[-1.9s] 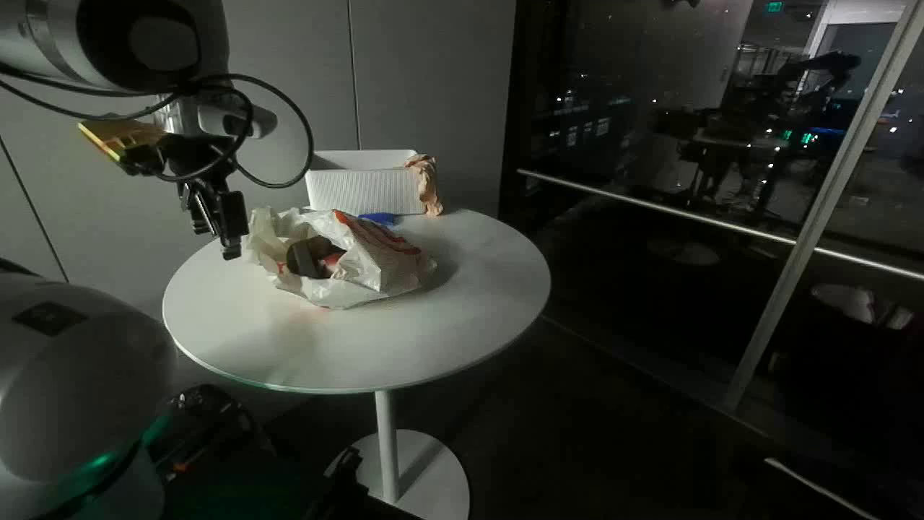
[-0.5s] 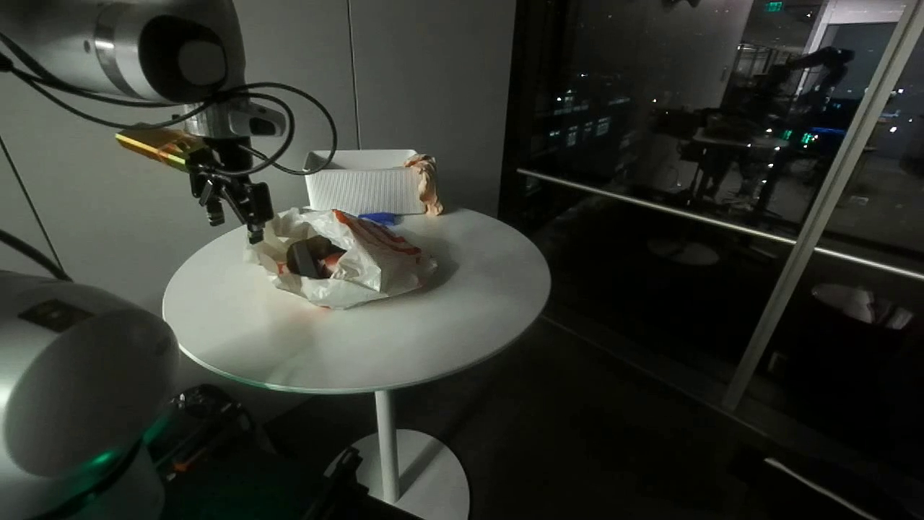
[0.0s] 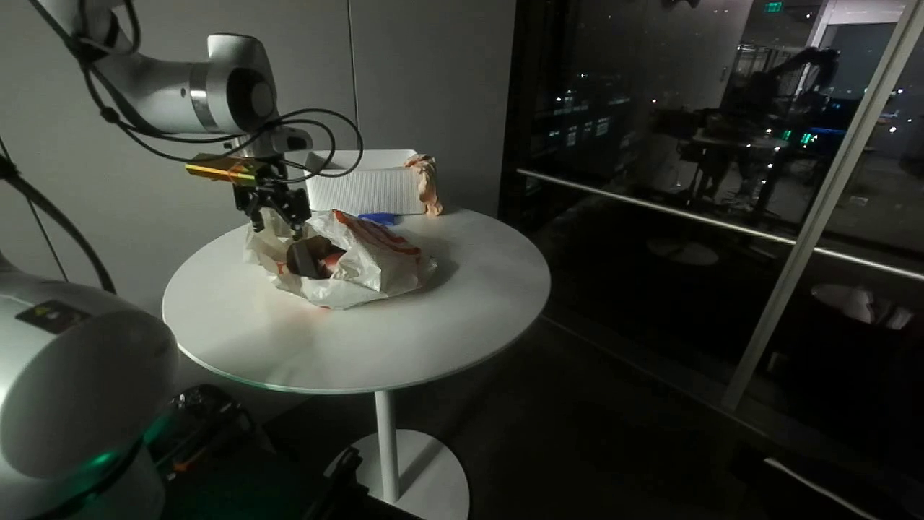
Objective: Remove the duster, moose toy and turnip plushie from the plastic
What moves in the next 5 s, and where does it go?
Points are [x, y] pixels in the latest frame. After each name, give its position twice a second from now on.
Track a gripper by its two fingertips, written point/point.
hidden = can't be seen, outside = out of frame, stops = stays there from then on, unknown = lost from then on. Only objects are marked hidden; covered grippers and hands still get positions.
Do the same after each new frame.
dark grey duster: [303, 260] [303, 260] [306, 264] [303, 269] [260, 245] [218, 221] [190, 218] [206, 270] [207, 294] stops
gripper: [298, 238]/[262, 231] [313, 250]/[279, 242] [326, 262]/[299, 258] [319, 259]/[308, 257] [318, 238]/[306, 236] [275, 181]/[260, 180] [186, 200]/[169, 199] [213, 258]/[196, 258] [238, 240]/[201, 240] [284, 195]/[241, 191] [301, 235]/[265, 227]

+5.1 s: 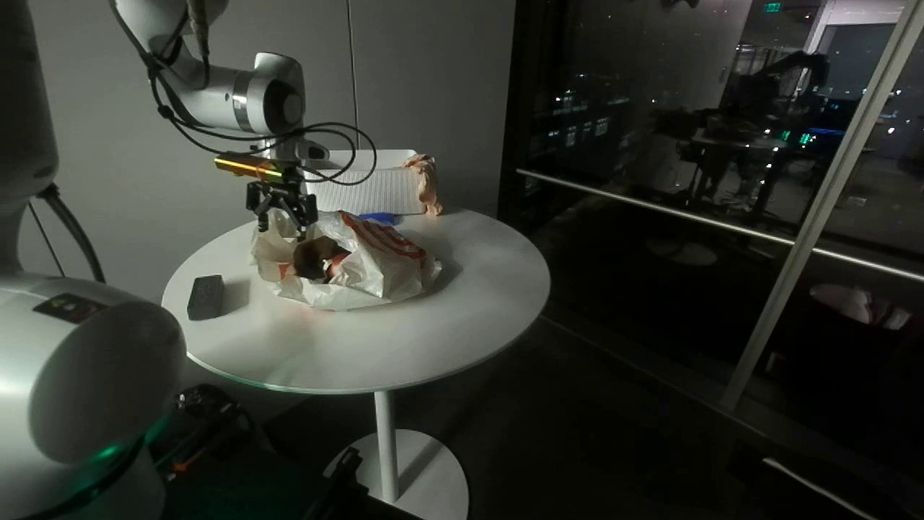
brown moose toy: [318, 259] [318, 259] [318, 259] [323, 259] [313, 247] [312, 250] [313, 256] [313, 258] [314, 258] [299, 252] [253, 236]
gripper: [301, 240]/[266, 231] [322, 251]/[290, 245] [337, 253]/[307, 249] [331, 250]/[318, 248] [308, 230]/[307, 229] [292, 211]/[291, 211] [292, 232]/[274, 227] [324, 260]/[291, 254] [328, 262]/[311, 259] [312, 252]/[309, 252] [251, 212]/[248, 210]

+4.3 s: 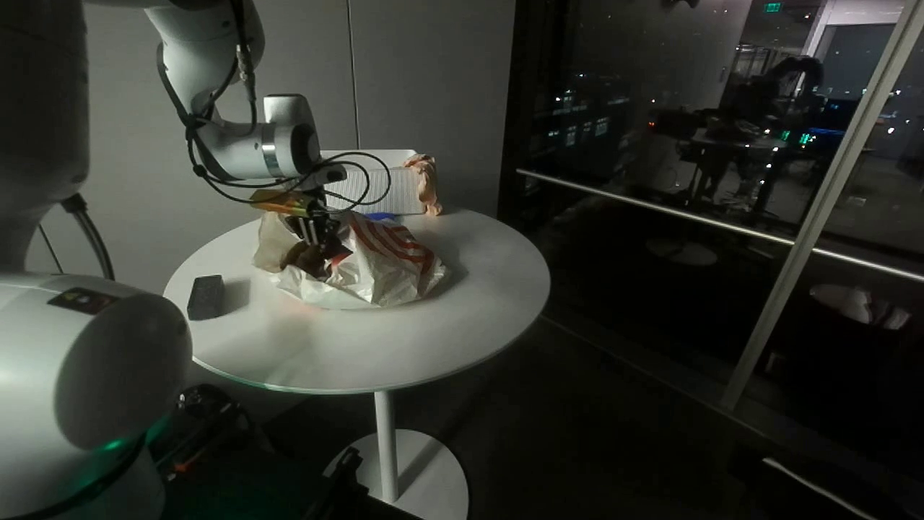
brown moose toy: [315, 257] [268, 242] [222, 226] [181, 219] [203, 230] [224, 238] [239, 245] [245, 250] stops
gripper: [323, 255]/[318, 254] [270, 230]/[267, 228] [220, 194]/[217, 191] [177, 220]/[173, 218] [194, 241]/[189, 241] [230, 239]/[226, 239] [250, 233]/[229, 237] [271, 193]/[230, 196] [301, 232]/[266, 227] [315, 255]/[278, 250] [328, 249]/[289, 250]

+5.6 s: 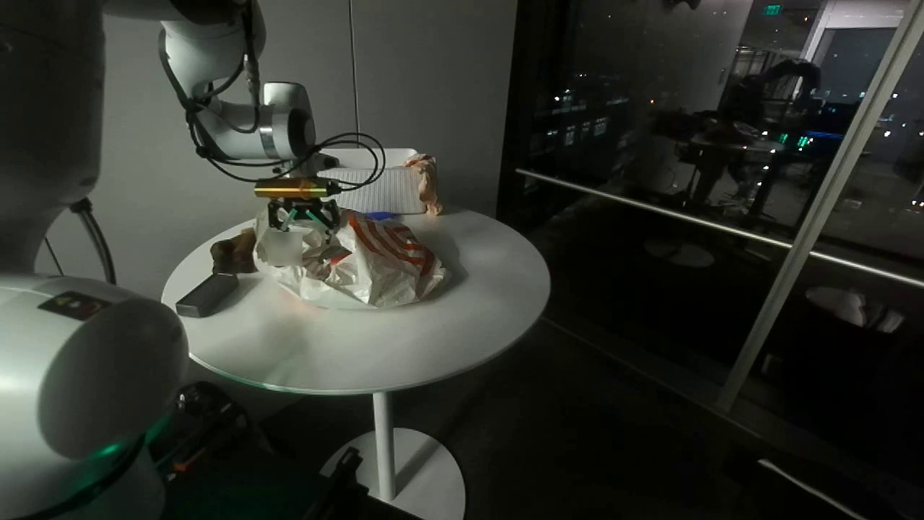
red and white turnip plushie: hidden hidden hidden hidden [355, 257] [356, 258] [357, 259] [355, 254] [335, 236] [317, 210] [312, 194]
white and orange plastic bag: [351, 257] [351, 257] [351, 258] [357, 259] [367, 259] [368, 260] [370, 261] [368, 259] [367, 256] stops
gripper: [328, 242]/[290, 244] [339, 245]/[302, 246] [341, 248]/[304, 249] [371, 255]/[336, 260] [388, 247]/[355, 256] [396, 247]/[363, 256] [394, 263]/[365, 267] [389, 260]/[369, 262] [370, 247]/[349, 247] [337, 221]/[314, 216] [335, 204]/[312, 199]

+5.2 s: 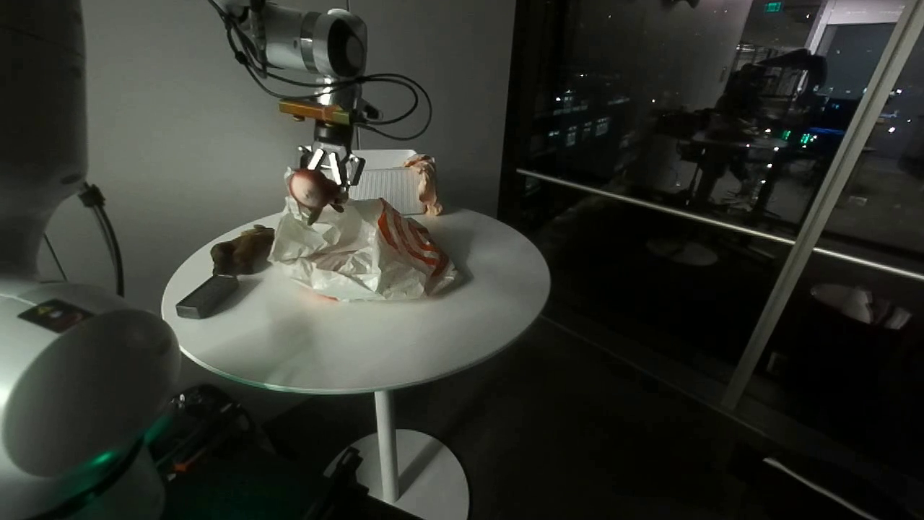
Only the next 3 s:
red and white turnip plushie: [312, 191] [294, 192] [283, 190] [273, 166] [280, 204] [265, 223] [267, 227]
gripper: [339, 204]/[316, 200] [320, 207]/[294, 203] [311, 204]/[285, 204] [297, 166]/[274, 172] [297, 200]/[278, 207] [287, 204]/[259, 216] [311, 165]/[278, 177]

